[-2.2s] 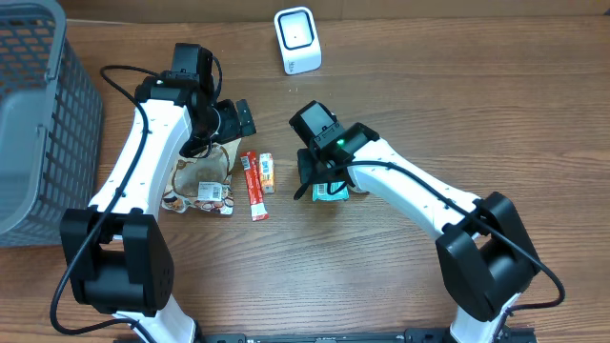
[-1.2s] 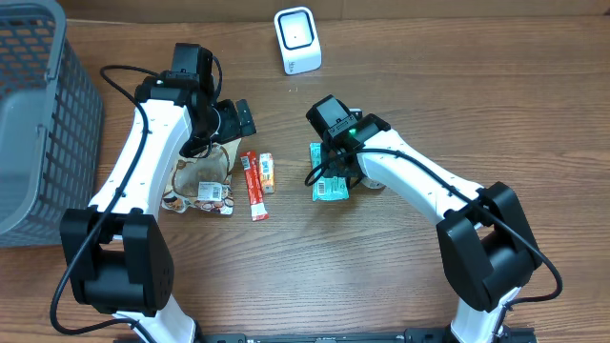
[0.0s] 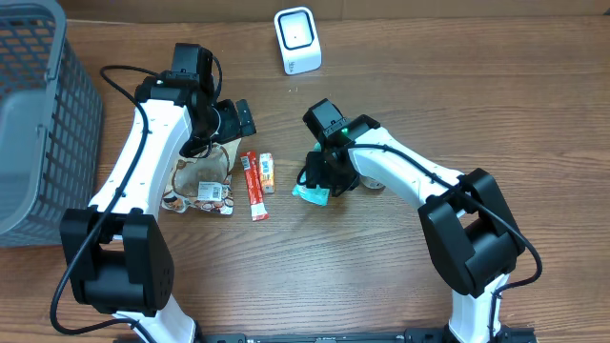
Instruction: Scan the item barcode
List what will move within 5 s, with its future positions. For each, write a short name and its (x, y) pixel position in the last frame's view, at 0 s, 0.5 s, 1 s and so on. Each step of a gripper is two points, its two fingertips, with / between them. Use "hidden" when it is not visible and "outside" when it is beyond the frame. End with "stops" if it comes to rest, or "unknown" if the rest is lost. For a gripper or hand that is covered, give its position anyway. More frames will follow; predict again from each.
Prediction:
robot's right gripper: (309, 184)/(330, 184) (312, 171)/(334, 172) (319, 157)/(342, 156) (374, 132)/(403, 141) (370, 153)/(401, 161) (365, 154)/(397, 162) (365, 147)/(400, 152) (363, 148)/(398, 149) (359, 152)/(392, 151) (363, 153)/(394, 152) (356, 148)/(389, 147)

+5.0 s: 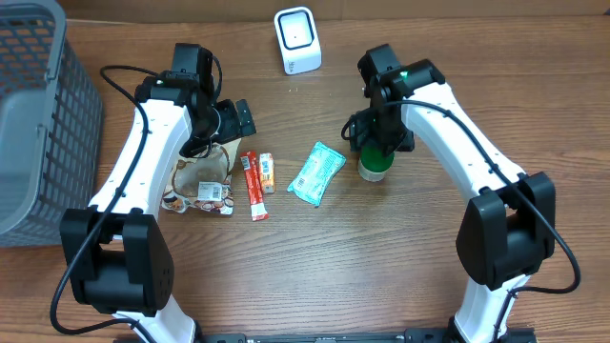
robot's right gripper: (356, 148)/(389, 147) (358, 151)/(393, 145) (356, 159)/(390, 151) (355, 161)/(389, 153) (353, 158)/(396, 146) (355, 161)/(394, 149) (364, 168)/(389, 164) (355, 168)/(389, 175) (360, 166)/(388, 169) (353, 168)/(388, 172) (353, 166)/(387, 164)

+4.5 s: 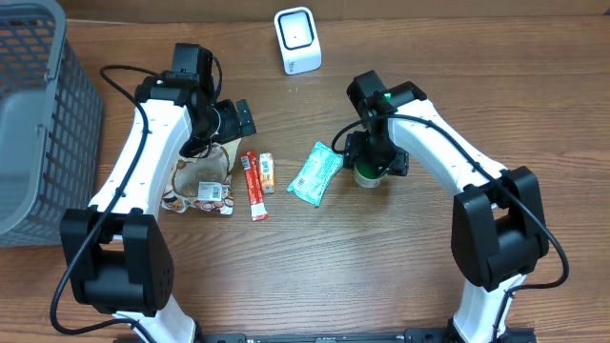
jar with green lid: (370, 167) (369, 166) (368, 166) (369, 166) (369, 162) (365, 151) (356, 141) (343, 142) (366, 151) (380, 154) (391, 166)
robot's right gripper: (353, 168)/(387, 171) (353, 166)/(388, 164) (352, 165)/(389, 161) (355, 175)/(386, 171) (358, 176)/(386, 172) (345, 145)/(374, 142) (338, 147)/(366, 145) (325, 137)/(350, 152) (357, 145)/(381, 163) (364, 149)/(387, 166) (378, 165)/(401, 182)

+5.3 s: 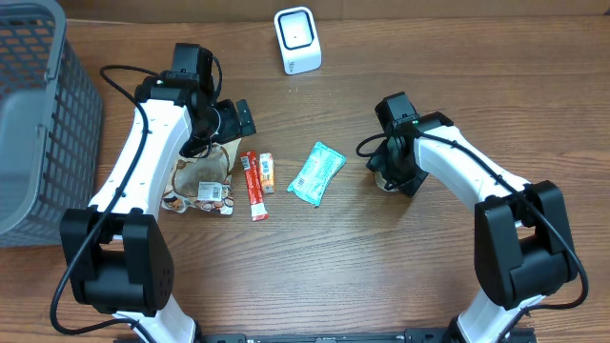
robot's right gripper: (379, 171)/(402, 186) (373, 171)/(410, 191) (371, 166)/(415, 176) (371, 167)/(415, 172) (377, 169)/(416, 173) (377, 178)/(409, 178) stops

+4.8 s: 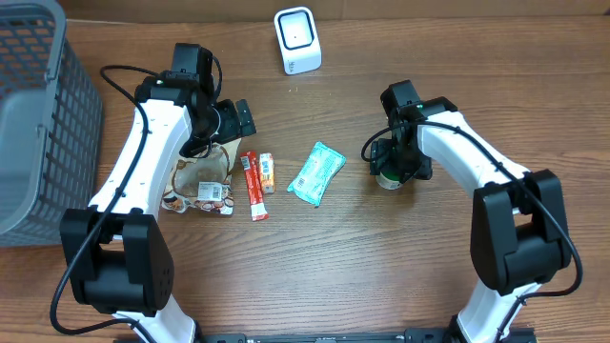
jar with green lid: (392, 169) (392, 169) (393, 170) (394, 171) (394, 171) (394, 172) (394, 147) (396, 85) (369, 31) (318, 15) (301, 11)
robot's right gripper: (377, 172)/(409, 174) (378, 176)/(408, 178) (376, 176)/(411, 179) (376, 172)/(410, 175) (378, 175)/(408, 177) (378, 177)/(410, 179) (381, 179)/(408, 181) (375, 100)/(406, 104) (354, 33)/(385, 37) (299, 19)/(324, 20) (289, 9)/(312, 8)

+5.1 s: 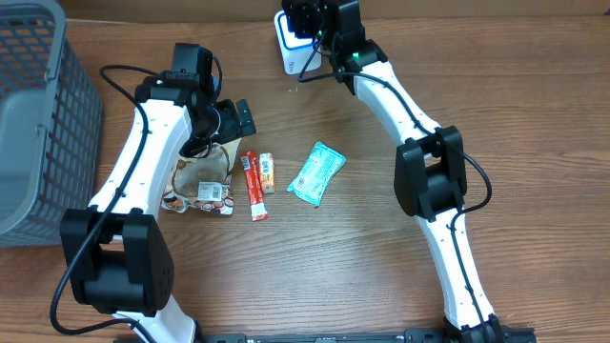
jar with green lid: (299, 10) (291, 10) (291, 12) (291, 13) hidden hidden (511, 107) (499, 158) stops
robot's right gripper: (288, 4)/(312, 4) (279, 2)/(304, 2) (281, 12)/(305, 13) (283, 10)/(307, 12) (305, 3)/(333, 7) (455, 69)/(482, 87) (496, 105)/(520, 126) (486, 152)/(506, 172) (481, 156)/(509, 186) (494, 110)/(527, 139) (389, 118)/(423, 131)

